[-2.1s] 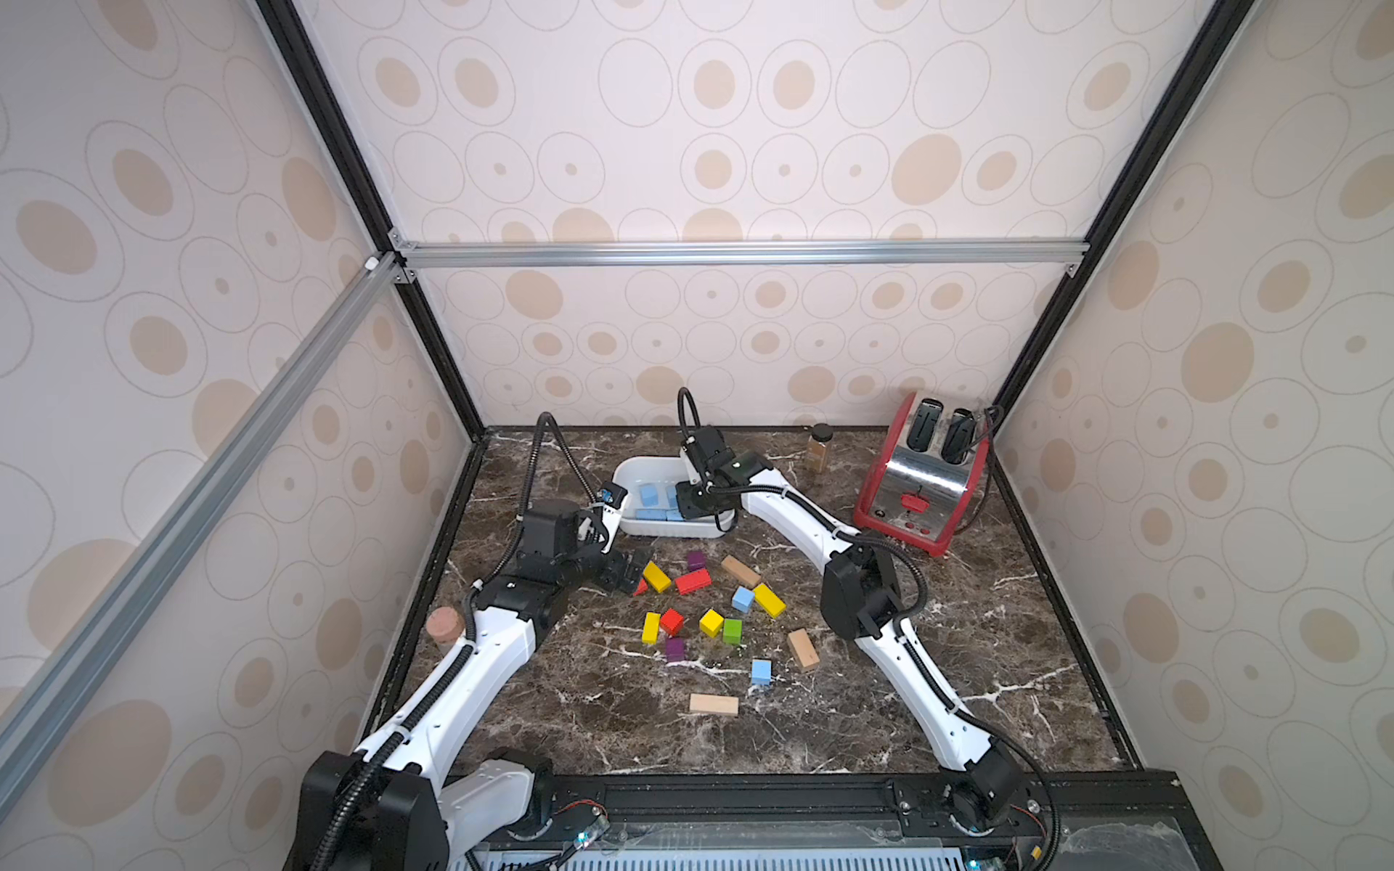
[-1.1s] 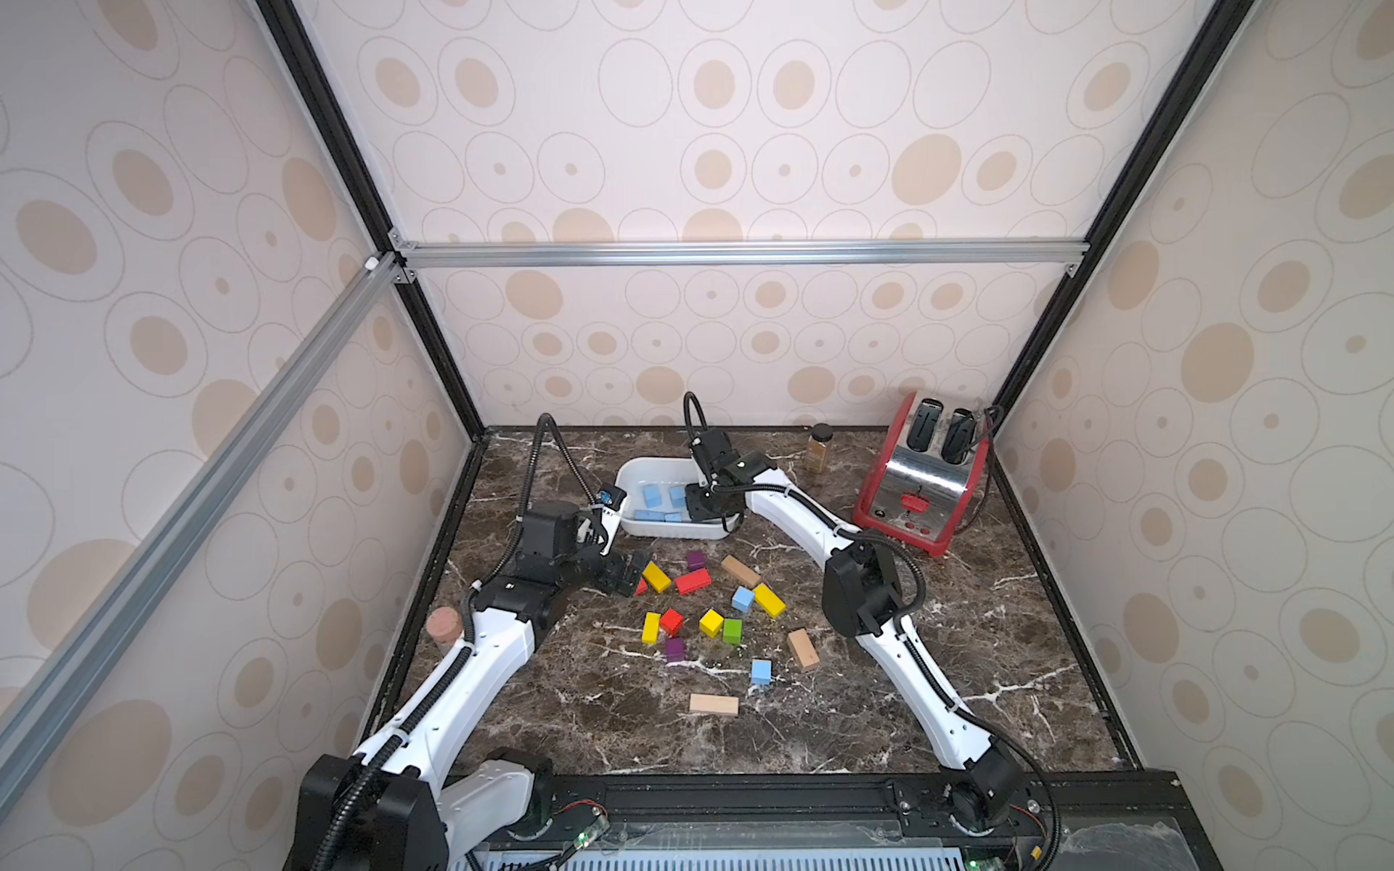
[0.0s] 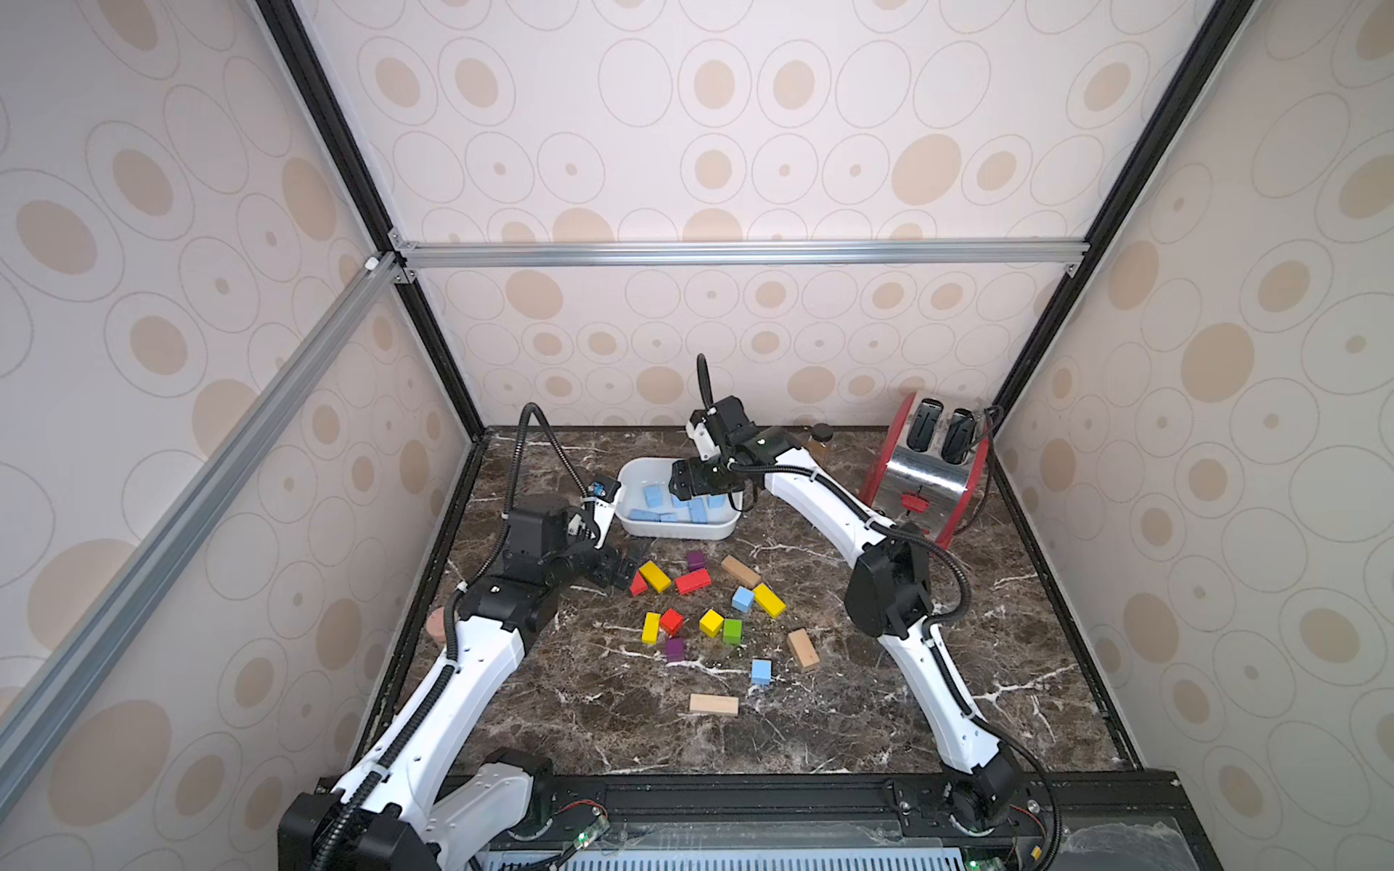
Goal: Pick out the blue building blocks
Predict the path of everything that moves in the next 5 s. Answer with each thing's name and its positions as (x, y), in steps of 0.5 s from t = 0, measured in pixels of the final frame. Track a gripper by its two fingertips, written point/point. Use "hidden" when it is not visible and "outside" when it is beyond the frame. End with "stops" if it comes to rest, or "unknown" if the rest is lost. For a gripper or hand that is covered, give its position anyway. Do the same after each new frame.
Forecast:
robot's left gripper: (597, 519)/(646, 543) (599, 511)/(648, 541) (623, 525)/(667, 563) (621, 551)/(664, 593) (625, 574)/(666, 613) stops
robot's right gripper: (669, 489)/(705, 484) (691, 481)/(736, 469) (731, 521)/(780, 504) (752, 594)/(796, 585) (747, 611)/(784, 609) (730, 617)/(763, 617) (719, 610)/(756, 612) (726, 601)/(759, 605) (733, 600)/(759, 602) stops

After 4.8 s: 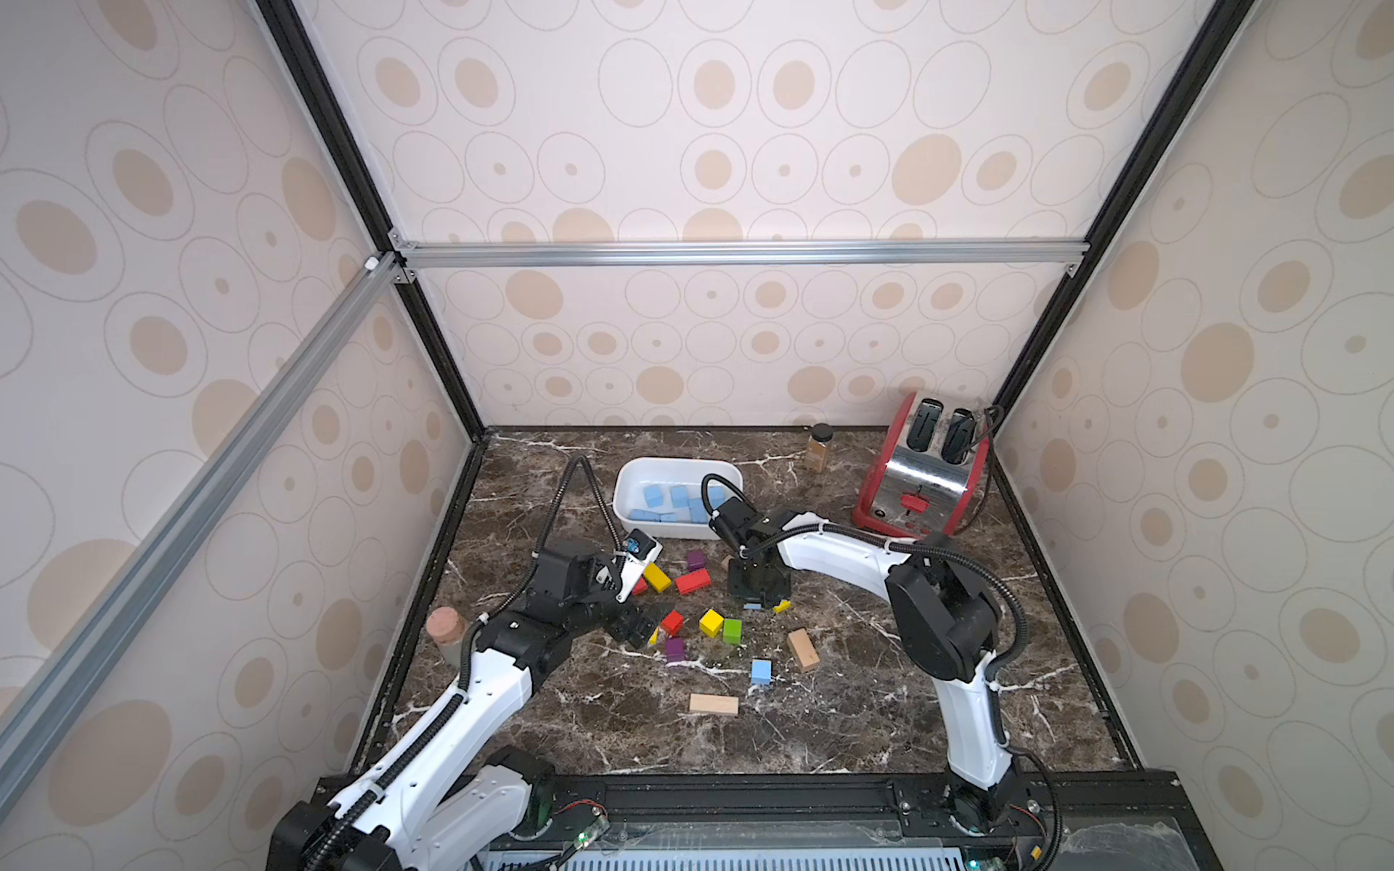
light blue cube: (749, 599) hidden hidden hidden hidden hidden (702, 499) (699, 501) (706, 499) stops
robot's left gripper: (632, 570)/(672, 606) (629, 565)/(671, 601) (622, 543)/(668, 579) (602, 526)/(652, 557) (599, 516)/(649, 543) stops
robot's right gripper: (743, 600)/(758, 601) (746, 600)/(761, 601) (732, 571)/(747, 570) (704, 517)/(718, 514) (681, 495)/(694, 491) (687, 488)/(700, 486) (689, 494)/(701, 494) (688, 491)/(700, 491) (692, 489)/(707, 489) (687, 489)/(705, 490) (678, 482)/(702, 483)

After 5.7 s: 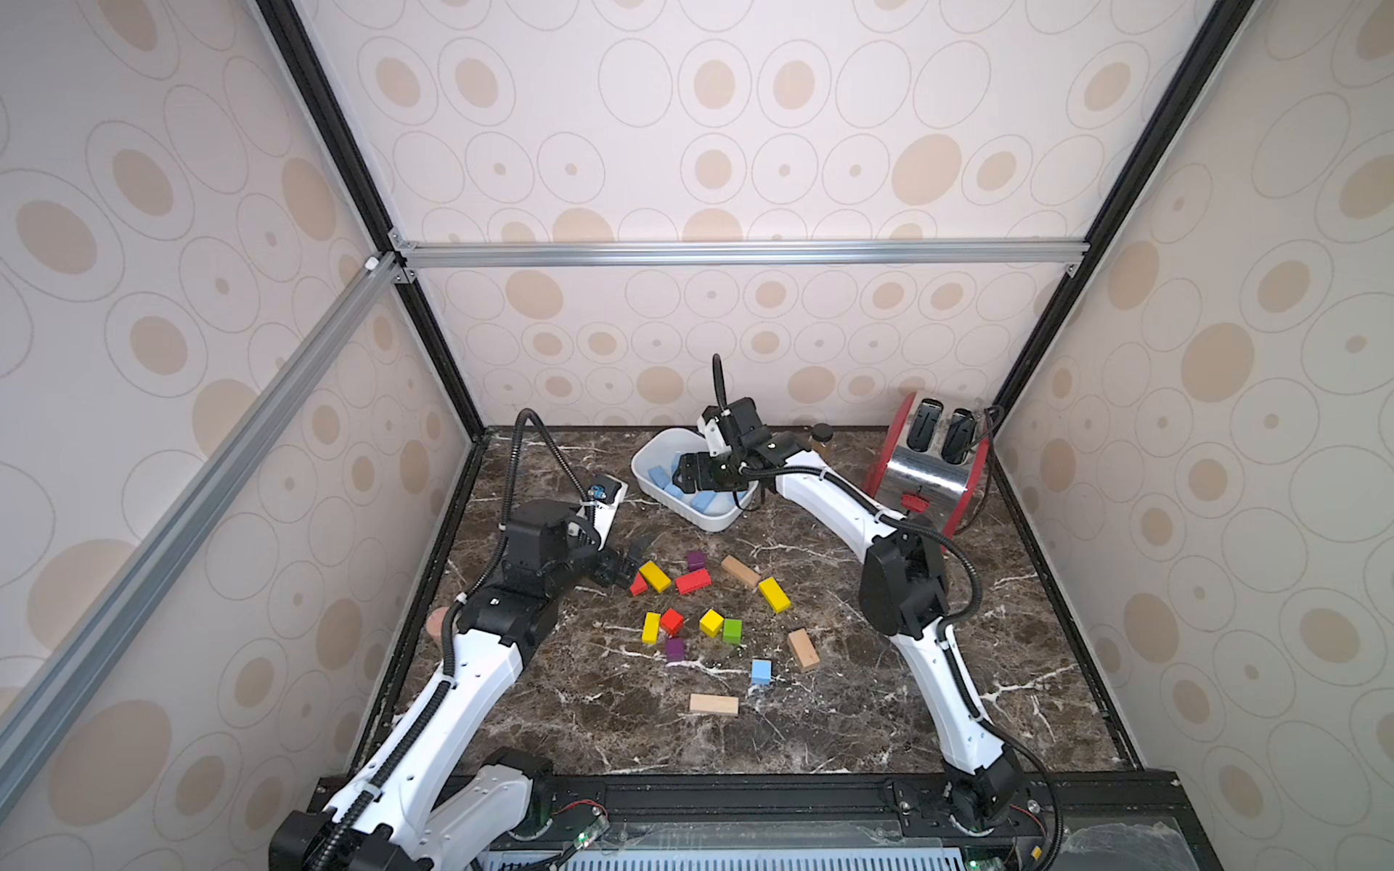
robot's left gripper: (596, 512)/(647, 538) (590, 528)/(640, 561) (605, 549)/(652, 590) (616, 581)/(658, 624) (618, 597)/(659, 638) (612, 594)/(656, 634) (611, 596)/(655, 634) (613, 594)/(656, 631) (614, 591)/(657, 628) stops
robot's right gripper: (673, 480)/(708, 479) (697, 483)/(741, 474) (744, 564)/(793, 544) (773, 646)/(825, 627) (754, 667)/(803, 652) (747, 682)/(791, 664) (746, 678)/(782, 665) (756, 677)/(790, 666) (761, 671)/(782, 667) (764, 671)/(780, 667) (758, 662)/(773, 659)

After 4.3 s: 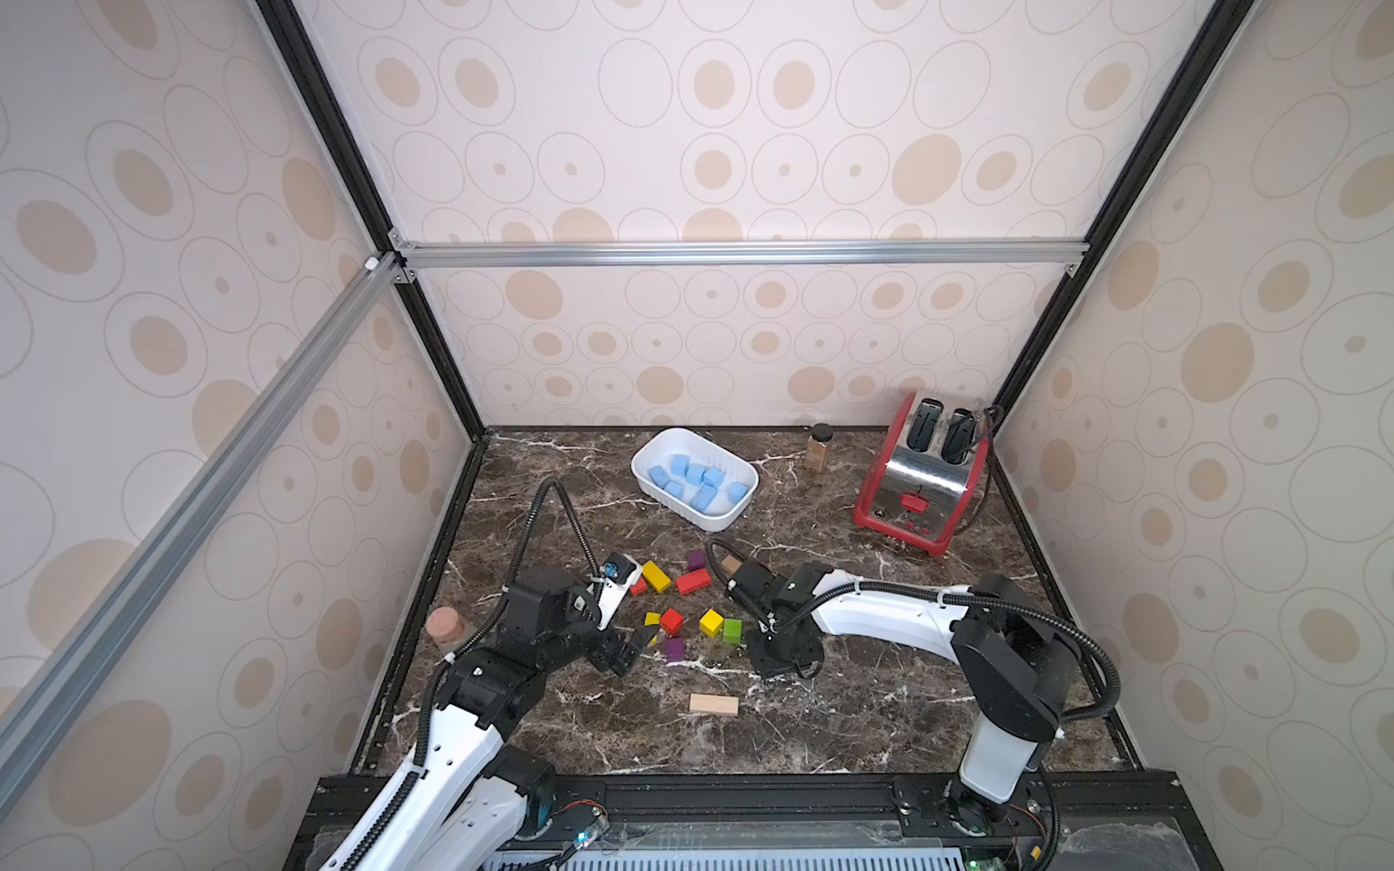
robot's left gripper: (614, 591)/(657, 628) (612, 587)/(657, 623) (610, 562)/(658, 597) (606, 531)/(656, 567) (599, 510)/(650, 542) (603, 503)/(653, 532) (601, 501)/(650, 527) (602, 509)/(650, 534) stops
robot's right gripper: (763, 671)/(781, 667) (763, 670)/(778, 666) (746, 636)/(760, 631) (733, 569)/(747, 564) (722, 516)/(735, 510) (714, 492)/(727, 486) (718, 490)/(730, 483) stops

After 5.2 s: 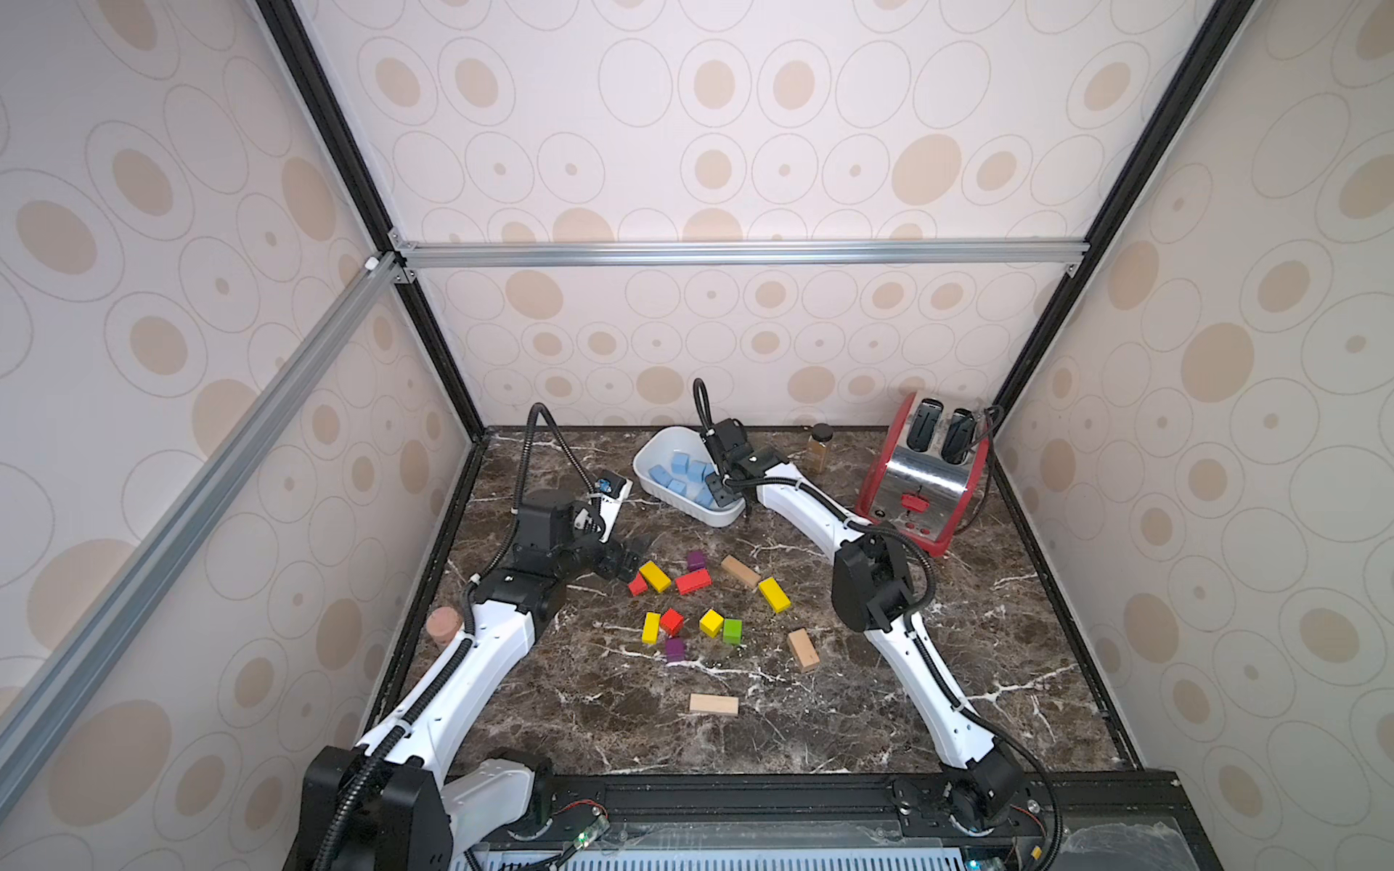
robot's left gripper: (602, 513)/(650, 537) (602, 511)/(650, 536) (597, 507)/(647, 532) (568, 496)/(625, 515) (519, 524)/(582, 531) (501, 549)/(561, 546) (504, 556)/(561, 547) (513, 553)/(567, 546) stops
robot's right gripper: (719, 487)/(740, 477) (713, 472)/(741, 460) (711, 459)/(751, 444) (745, 471)/(793, 449) (827, 521)/(882, 504) (889, 555)/(948, 552) (902, 554)/(958, 560) (902, 551)/(955, 558) (895, 542)/(946, 547) (880, 543)/(930, 541) (879, 544)/(928, 542)

